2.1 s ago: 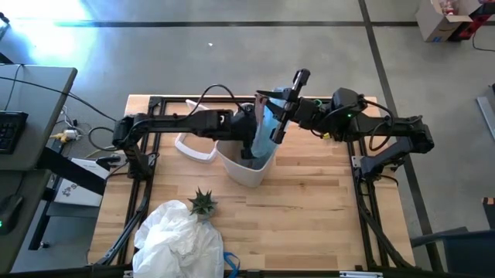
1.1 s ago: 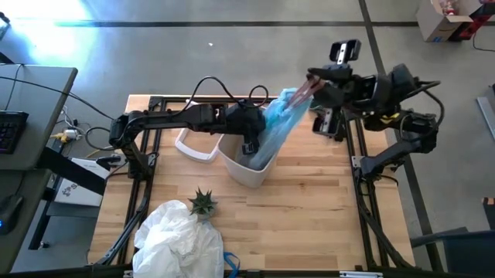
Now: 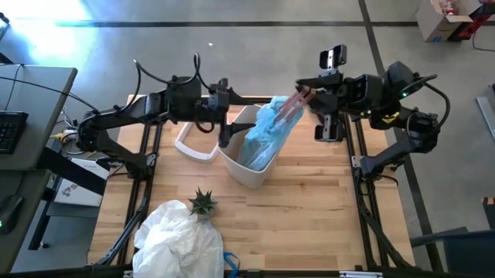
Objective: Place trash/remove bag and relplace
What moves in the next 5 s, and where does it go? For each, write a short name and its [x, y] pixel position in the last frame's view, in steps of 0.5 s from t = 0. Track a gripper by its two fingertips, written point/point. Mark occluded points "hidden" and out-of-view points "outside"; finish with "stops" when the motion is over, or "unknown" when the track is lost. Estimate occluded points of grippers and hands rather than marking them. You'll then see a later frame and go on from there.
light blue trash bag: [269, 133] [268, 134] [268, 135] [268, 137] [271, 134] [263, 125] [242, 108] [217, 87] [196, 76] [187, 100] [184, 129]
robot's left gripper: [254, 104]/[255, 123] [269, 119]/[264, 139] [285, 121]/[280, 141] [282, 126]/[282, 126] [280, 124]/[280, 124] [268, 105]/[268, 105] [231, 71]/[231, 71] [207, 46]/[207, 46] [185, 26]/[185, 26] [172, 58]/[172, 58] [181, 104]/[181, 104]
robot's right gripper: [298, 85]/[298, 83] [295, 90]/[295, 88] [286, 95]/[286, 92] [286, 94]/[286, 92] [317, 92]/[317, 90] [305, 103]/[305, 100] [268, 101]/[269, 96] [268, 92]/[278, 71] [268, 95]/[277, 75] [268, 104]/[276, 85] [268, 104]/[276, 85]

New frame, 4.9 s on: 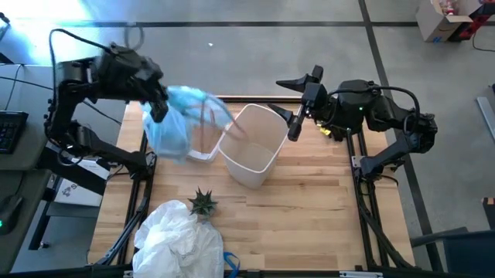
light blue trash bag: [180, 120] [192, 147] [192, 149] [189, 145] [186, 148] [184, 150] [185, 150] [182, 148] stops
white trash bag with blue drawstring: [179, 243] [179, 243] [179, 243] [179, 243] [179, 243] [179, 243] [179, 243] [179, 243] [179, 245] [179, 247] [185, 232]
robot's left gripper: [178, 92]/[178, 92] [179, 130]/[180, 131] [177, 115]/[184, 125] [168, 112]/[173, 123] [159, 122]/[165, 131] [167, 132]/[168, 143] [162, 166]/[160, 175] [171, 190]/[174, 199] [183, 209]/[185, 218] [183, 218]/[183, 218] [183, 196]/[183, 196]
robot's right gripper: [268, 104]/[276, 84] [268, 105]/[276, 86] [268, 109]/[276, 90] [262, 137]/[265, 119] [259, 192]/[249, 175] [260, 214]/[251, 198] stops

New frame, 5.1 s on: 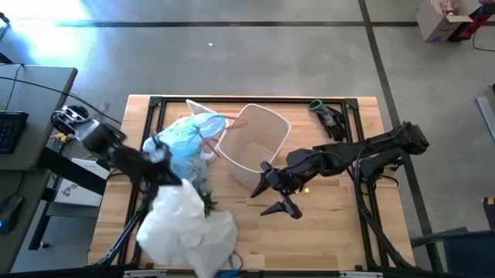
light blue trash bag: [180, 148] [183, 148] [186, 150] [188, 154] stops
white plastic trash bin: [254, 145] [257, 145] [281, 137] [304, 121] [315, 110] stops
robot's left gripper: [183, 185]/[183, 185] [176, 145]/[176, 145] [180, 180]/[180, 183] [182, 162]/[182, 177] [182, 160]/[181, 175] [182, 161]/[181, 176] [189, 164]/[188, 179] [227, 124]/[229, 138] [264, 115]/[264, 125] [274, 132]/[271, 141] [278, 140]/[275, 150]
robot's right gripper: [260, 214]/[252, 198] [245, 214]/[238, 198] [243, 212]/[237, 197] [242, 212]/[237, 198] [242, 212]/[237, 197] [242, 212]/[237, 197] [237, 191]/[239, 176] [274, 132]/[284, 121] [313, 96]/[323, 89] [326, 79]/[334, 76] [327, 65]/[337, 65]

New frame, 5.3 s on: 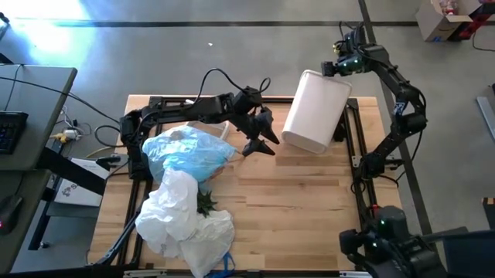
white plastic trash bin: [316, 111] [314, 118] [312, 125] [312, 128] [313, 128] [314, 128] [313, 131] [314, 130] [313, 129] [310, 127] [308, 125]
robot's left gripper: [278, 143]/[275, 153] [277, 142]/[274, 152] [274, 153]/[273, 162] [279, 179]/[274, 188] [285, 166]/[285, 175] [280, 155]/[281, 163] [266, 148]/[268, 155] [267, 147]/[269, 153] [267, 144]/[269, 150] [259, 139]/[260, 146] [241, 125]/[242, 133]
robot's right gripper: [324, 73]/[332, 73] [320, 85]/[327, 85] [315, 89]/[321, 90] [315, 91]/[320, 91] [316, 94]/[322, 94] [315, 96]/[320, 96] [308, 104]/[312, 104] [309, 100]/[310, 99] [300, 113]/[300, 113] [287, 135]/[287, 135] [289, 134]/[289, 134]

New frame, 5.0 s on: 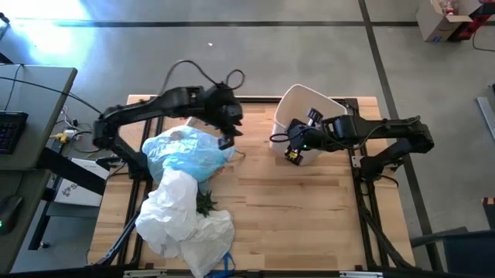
white trash bag with blue drawstring: [186, 223] [186, 223] [186, 223] [186, 223] [186, 223] [186, 223] [185, 224] [186, 223] [184, 205] [183, 175] [191, 164]
robot's left gripper: [241, 125]/[242, 133] [224, 128]/[224, 136] [191, 157]/[189, 166] [160, 168]/[157, 177] [164, 184]/[162, 193] [172, 177]/[170, 187] [173, 177]/[172, 187] [193, 189]/[193, 189] [200, 145]/[200, 145] [192, 103]/[192, 103] [204, 95]/[204, 95]
robot's right gripper: [289, 134]/[289, 134] [285, 140]/[289, 131] [286, 132]/[291, 122] [278, 132]/[284, 121] [265, 172]/[266, 159] [257, 181]/[259, 169] [256, 181]/[258, 169] [253, 184]/[255, 174] [249, 207]/[248, 199] [234, 206]/[233, 190] [223, 188]/[224, 169]

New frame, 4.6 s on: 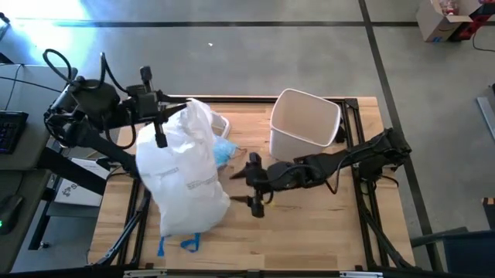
white trash bag with blue drawstring: [183, 168] [195, 160] [211, 147] [211, 142] [213, 138] [230, 143] [274, 200] [275, 204] stops
robot's left gripper: [193, 101]/[193, 101] [207, 92]/[207, 92] [212, 75]/[212, 75] [208, 70]/[208, 70] [169, 54]/[176, 63] [177, 104]/[181, 119] [220, 133]/[223, 143] [227, 166]/[227, 167] [243, 190]/[243, 191] [247, 195]/[247, 196] [248, 195]/[248, 195]
robot's right gripper: [231, 200]/[230, 182] [221, 189]/[222, 170] [216, 191]/[216, 176] [215, 171]/[215, 171] [220, 153]/[220, 153] [235, 103]/[235, 103] [253, 76]/[253, 76] [275, 157]/[275, 157] [296, 203]/[296, 203] [317, 235]/[321, 233] [300, 235]/[309, 231]

